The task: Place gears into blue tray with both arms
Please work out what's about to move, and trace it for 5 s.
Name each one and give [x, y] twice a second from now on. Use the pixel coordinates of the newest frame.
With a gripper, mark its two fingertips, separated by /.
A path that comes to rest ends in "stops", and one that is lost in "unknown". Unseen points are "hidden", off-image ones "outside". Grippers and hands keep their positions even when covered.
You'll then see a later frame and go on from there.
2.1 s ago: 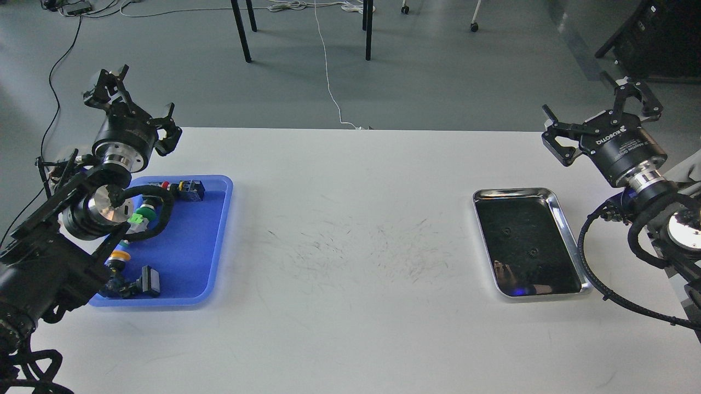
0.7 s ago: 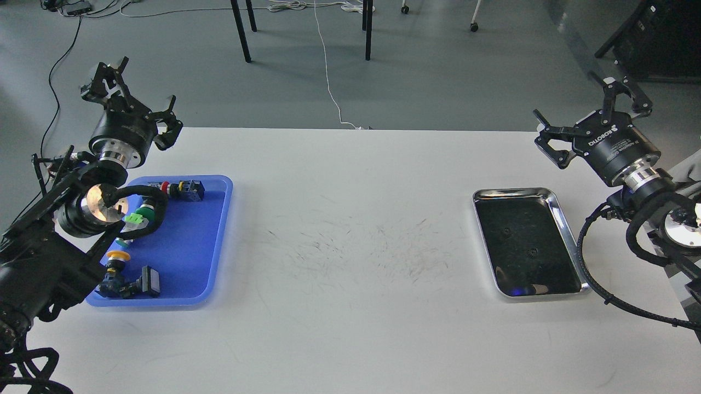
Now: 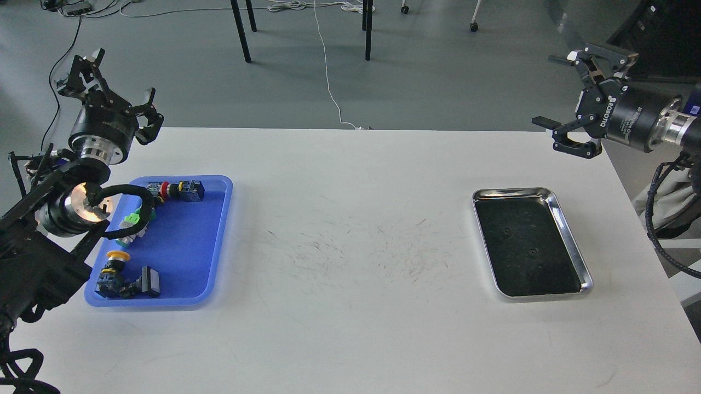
small black gear: [507, 231] [507, 231] [507, 231] [507, 231] [507, 231] [507, 231] [505, 231] [491, 201] [409, 190] [319, 216] [319, 211]
robot's left gripper: [99, 55]/[147, 89] [98, 60]/[145, 94] [100, 63]/[146, 97] [97, 66]/[143, 100] [90, 64]/[137, 99] [89, 65]/[136, 99] [89, 64]/[135, 99] [84, 63]/[131, 98] [82, 62]/[129, 97] [79, 61]/[126, 97] [69, 54]/[117, 90]
robot's right gripper: [552, 59]/[536, 115] [524, 150]/[561, 172] [505, 201]/[547, 206] [493, 223]/[533, 222] [487, 231]/[518, 230] [496, 230]/[511, 230] [504, 233]/[505, 233] [500, 185]/[500, 185] [406, 186]/[407, 186] [321, 213]/[321, 213] [318, 212]/[320, 213]

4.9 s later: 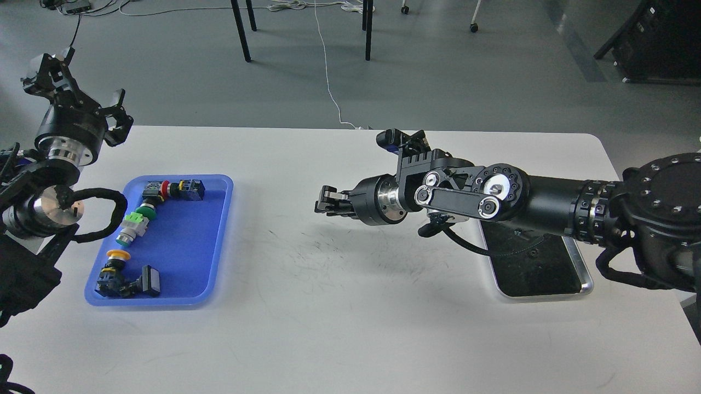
small black gear: [320, 208] [316, 235] [315, 246] [306, 235] [313, 236] stops
robot's left gripper: [68, 54]/[117, 90] [69, 59]/[117, 95] [68, 60]/[116, 96] [67, 65]/[115, 100] [64, 65]/[112, 101] [65, 55]/[111, 94] [199, 95]/[197, 128] [317, 228]/[286, 203] [334, 236]/[304, 211] [340, 240]/[310, 219] [325, 238]/[305, 225]
robot's right gripper: [322, 207]/[323, 208] [316, 236]/[320, 237] [312, 245]/[327, 251] [306, 227]/[338, 241] [266, 181]/[303, 198] [401, 68]/[420, 108] [615, 28]/[569, 74] [652, 104]/[599, 134] [629, 137]/[581, 165] stops

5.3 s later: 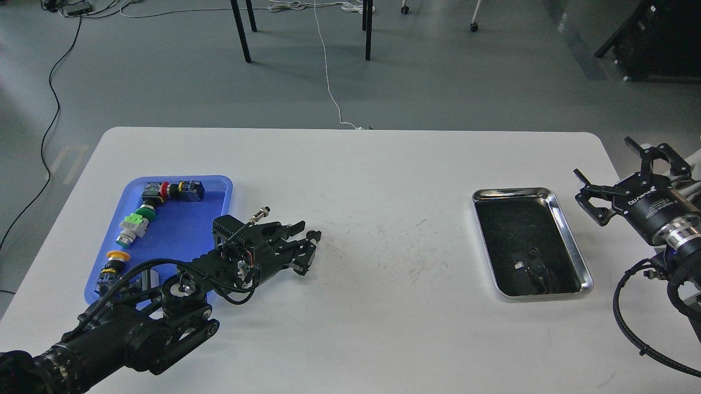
small black gear: [313, 236] [303, 215] [209, 201] [165, 211] [178, 223] [176, 226] stops
robot's left gripper: [317, 233]/[309, 228] [317, 222]/[315, 221] [214, 173]/[212, 171] [163, 213]/[160, 211] [180, 223]/[174, 220] [192, 230]/[162, 218] [187, 165]/[147, 157] [123, 22]/[134, 69] [164, 36]/[189, 83] [175, 63]/[198, 107] [173, 74]/[195, 117]
robot's right gripper: [626, 140]/[579, 169] [628, 139]/[581, 168] [627, 135]/[580, 165] [625, 136]/[579, 166] [624, 136]/[578, 167] [625, 137]/[578, 167] [627, 129]/[579, 161] [650, 78]/[594, 116] outside/[583, 64] [555, 105]/[572, 148] [524, 215]/[562, 226]

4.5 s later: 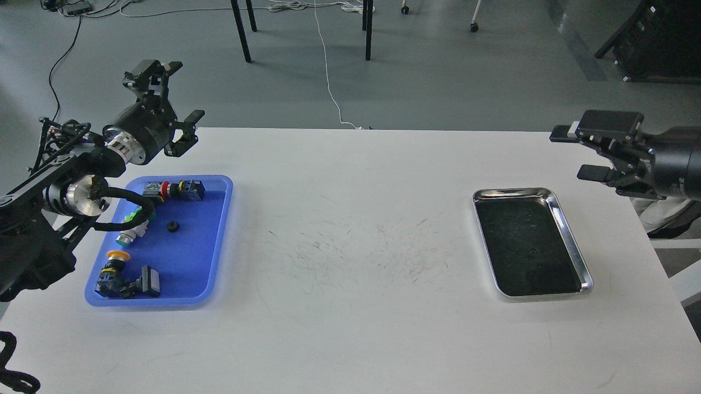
small black gear: [533, 252] [533, 252] [533, 252] [533, 252] [533, 252] [533, 250] [532, 237] [478, 209] [375, 205] [297, 211] [312, 242]
robot's left gripper: [175, 65]/[198, 109] [173, 74]/[195, 117] [172, 75]/[193, 118] [170, 74]/[192, 117] [169, 73]/[191, 117] [168, 73]/[190, 116] [168, 72]/[190, 116] [169, 71]/[190, 114] [157, 66]/[180, 110] stops
robot's right gripper: [555, 122]/[576, 160] [522, 219]/[561, 229] [516, 240]/[557, 246] [512, 245]/[550, 250] [511, 251]/[538, 253] [523, 251]/[538, 252] [530, 249]/[531, 249] [482, 182]/[482, 182] [310, 164]/[311, 164] [302, 212]/[303, 213] [314, 247]/[317, 249]

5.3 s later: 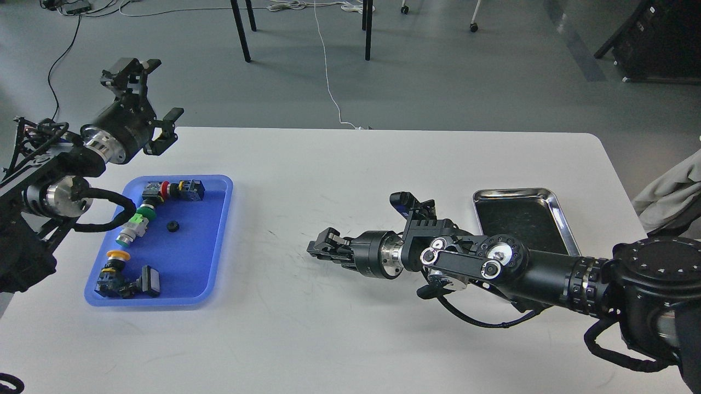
small black gear: [313, 252] [312, 257] [309, 257] [309, 257] [309, 257] [309, 257] [309, 257] [308, 257] [300, 247] [254, 216] [178, 232]
robot's left gripper: [154, 64]/[177, 108] [154, 65]/[177, 109] [154, 65]/[177, 109] [177, 55]/[181, 99] [285, 184]/[253, 178] [320, 248]/[290, 221] [329, 257]/[300, 235] [319, 259]/[301, 246] [309, 255]/[307, 254] [253, 203]/[252, 202] [179, 226]/[177, 225]
robot's right gripper: [308, 245]/[321, 255] [302, 223]/[329, 244] [311, 88]/[319, 131] [581, 33]/[538, 78] [662, 124]/[610, 153] [648, 130]/[597, 158] [652, 127]/[601, 156] [655, 127]/[603, 156] [654, 127]/[603, 156] [655, 123]/[602, 151] [654, 120]/[602, 149]

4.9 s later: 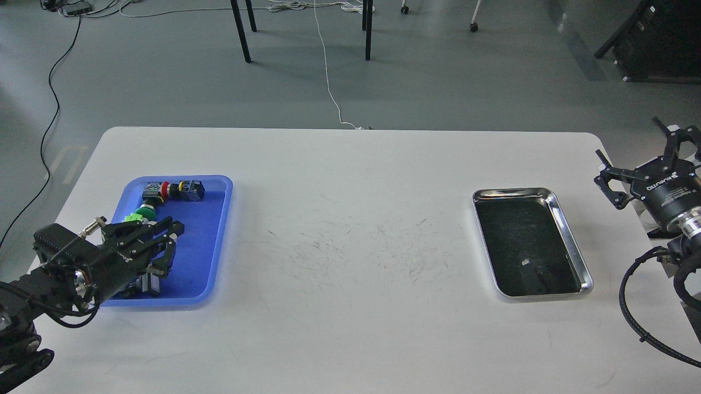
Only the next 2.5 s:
small black gear: [177, 229] [178, 250] [171, 248] stops
robot's left gripper: [179, 218]/[177, 216] [179, 249]/[177, 247] [179, 252]/[157, 241] [190, 221]/[152, 203] [170, 62]/[154, 91] [189, 76]/[208, 118]
robot's right gripper: [653, 120]/[601, 149] [661, 116]/[607, 146] [661, 116]/[608, 146] [661, 116]/[607, 146] [668, 63]/[608, 100] [633, 82]/[580, 117]

